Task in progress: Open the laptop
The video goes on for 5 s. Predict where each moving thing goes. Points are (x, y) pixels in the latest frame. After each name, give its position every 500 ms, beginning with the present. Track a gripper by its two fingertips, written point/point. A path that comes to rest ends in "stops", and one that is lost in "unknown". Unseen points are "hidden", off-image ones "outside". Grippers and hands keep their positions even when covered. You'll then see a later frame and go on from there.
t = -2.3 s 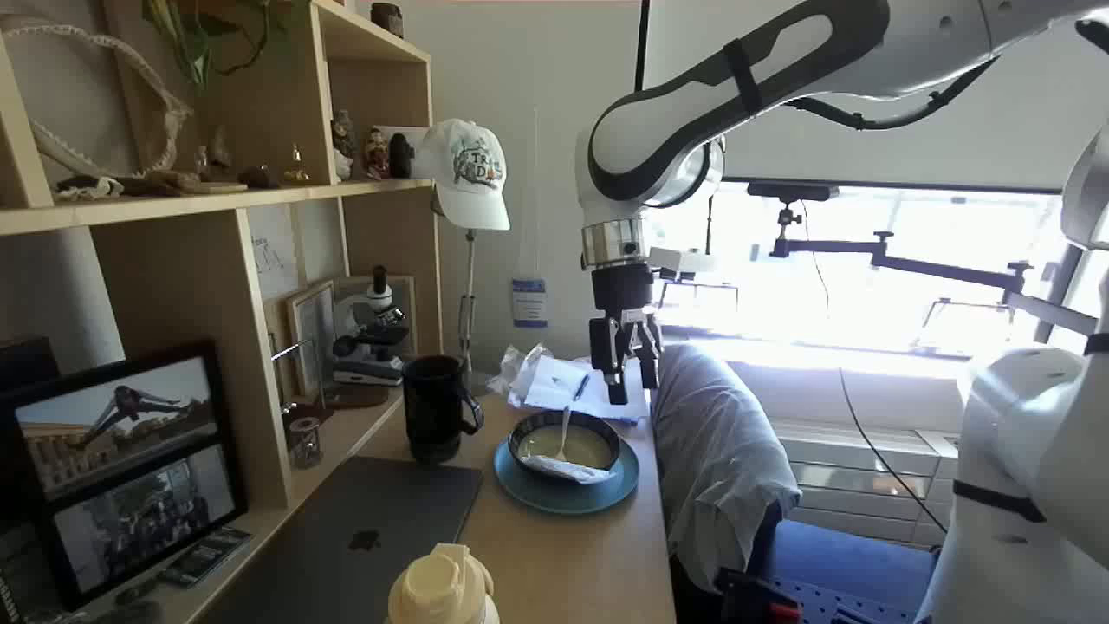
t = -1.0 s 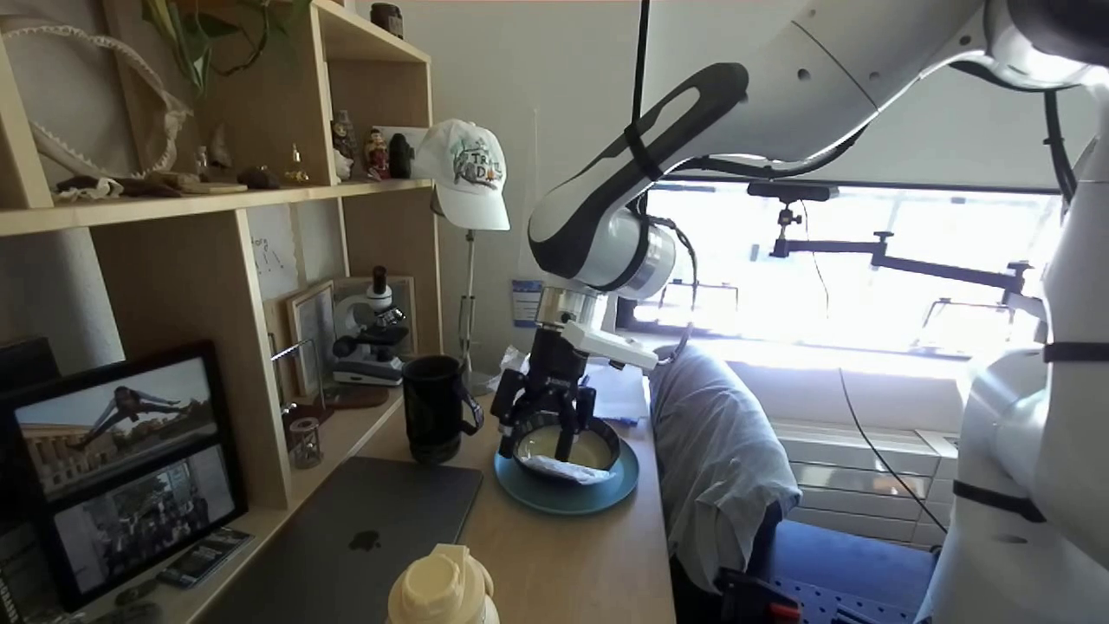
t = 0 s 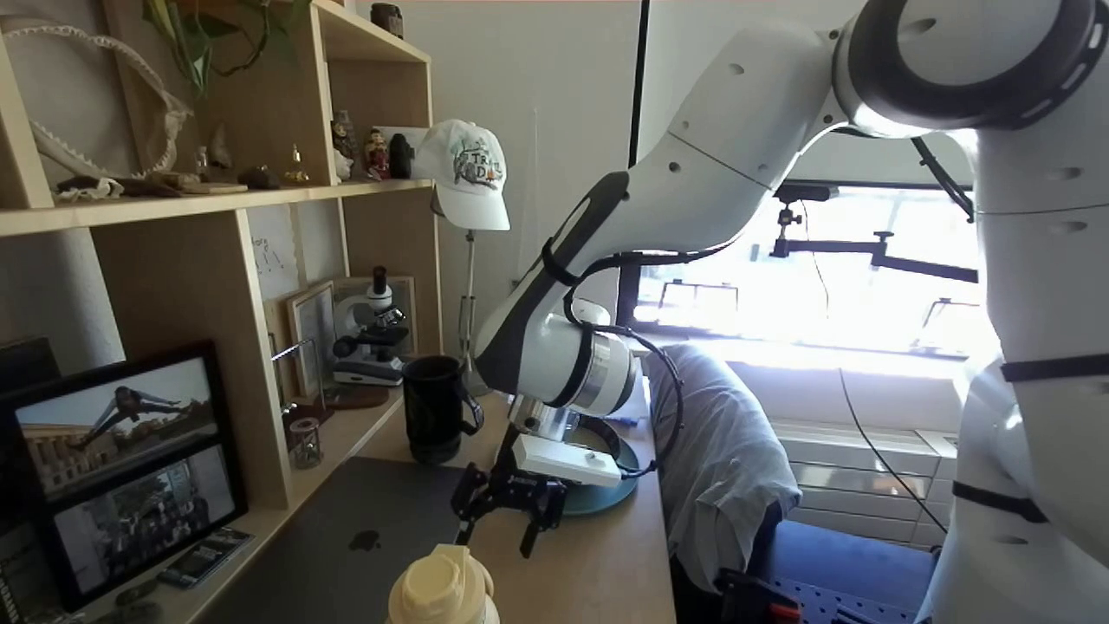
gripper: (524, 550)/(467, 545) (528, 555)/(472, 554) (524, 558)/(466, 558) (508, 552)/(450, 547) (473, 538)/(417, 516) (464, 547)/(411, 518) (464, 558)/(412, 527) (455, 552)/(404, 520) (453, 550)/(402, 517) (415, 515)/(368, 478) (423, 541)/(372, 506)

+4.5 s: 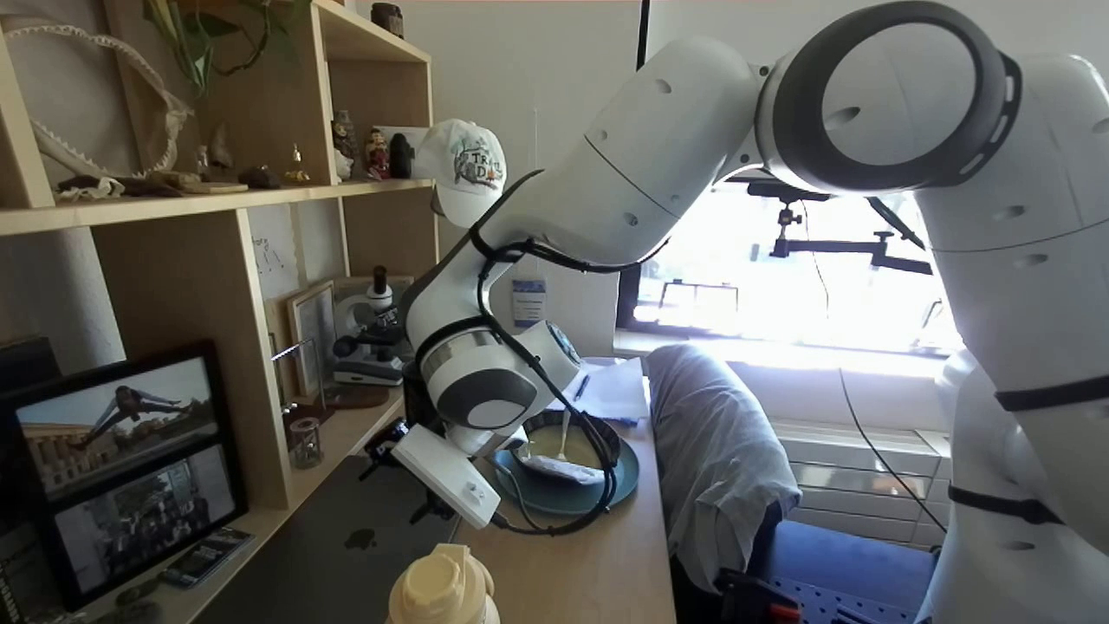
gripper: (418, 517)/(371, 479) (421, 538)/(370, 503) (451, 564)/(396, 534) (461, 561)/(406, 533) (451, 555)/(397, 526) stops

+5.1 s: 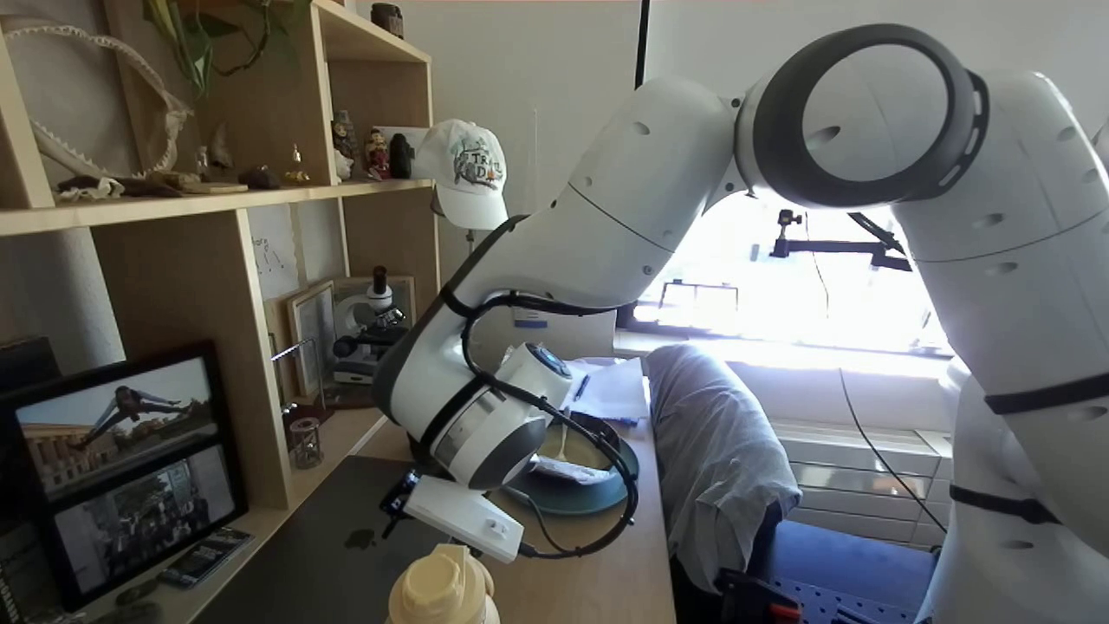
gripper: (449, 558)/(394, 533) (449, 558)/(393, 535) (446, 559)/(389, 536) (442, 551)/(383, 528) (410, 509)/(352, 479) (415, 507)/(358, 477) (441, 534)/(384, 508) (448, 544)/(391, 520) stops

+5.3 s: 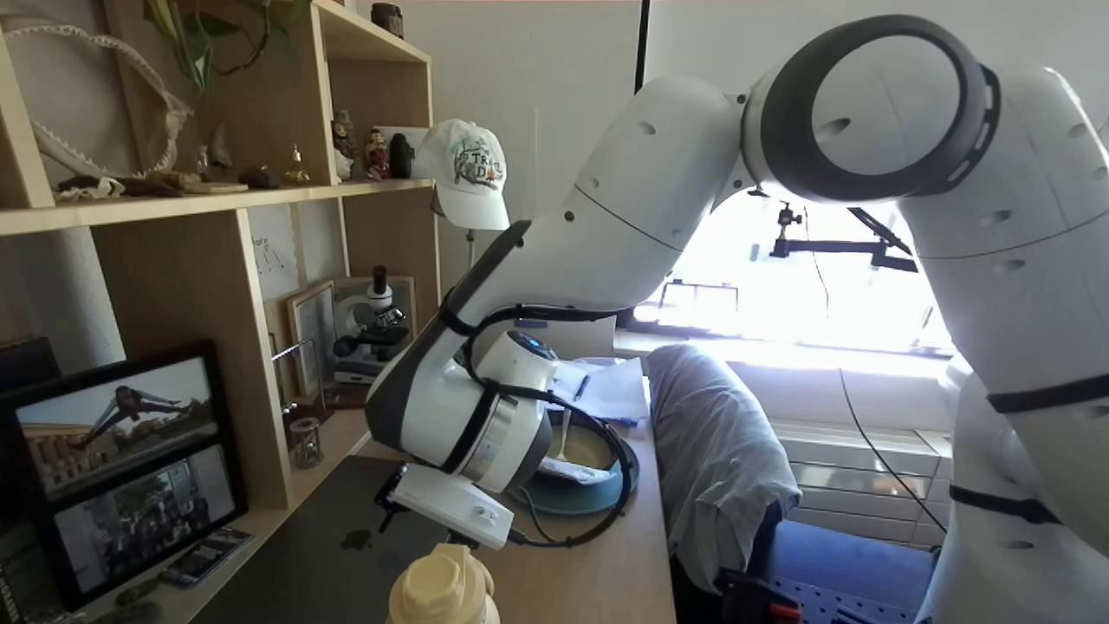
gripper: (446, 551)/(391, 527) (446, 550)/(391, 524) (446, 543)/(391, 516) (444, 534)/(390, 506) (440, 519)/(386, 490) (431, 498)/(377, 467) (403, 473)/(349, 439) (384, 467)/(331, 431) (372, 463)/(319, 426) (354, 452)/(301, 414) (335, 438)/(281, 400)

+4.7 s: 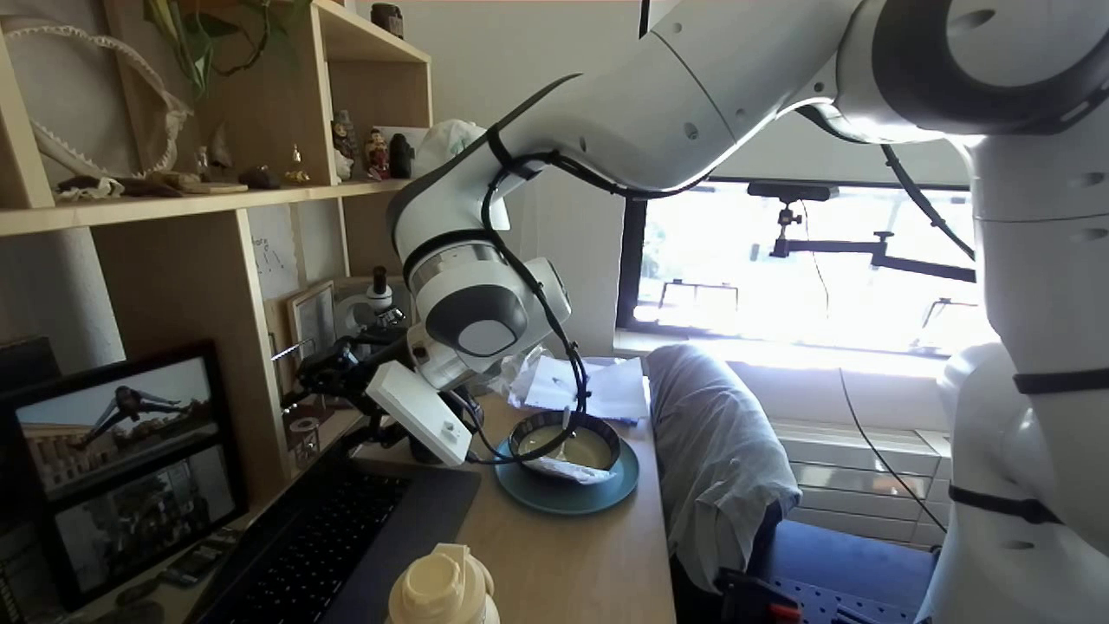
dark gray laptop: (333, 532) (325, 529) (317, 525) (310, 522) (307, 520) (303, 518) (297, 516) stops
gripper: (345, 445)/(292, 407) (328, 435)/(273, 398) (311, 429)/(256, 392) (293, 422)/(238, 387) (288, 417)/(232, 389) (282, 415)/(225, 395) (268, 411)/(209, 395) (259, 410)/(199, 397) (229, 398)/(163, 387) (283, 377)/(214, 361) (410, 345)/(346, 321)

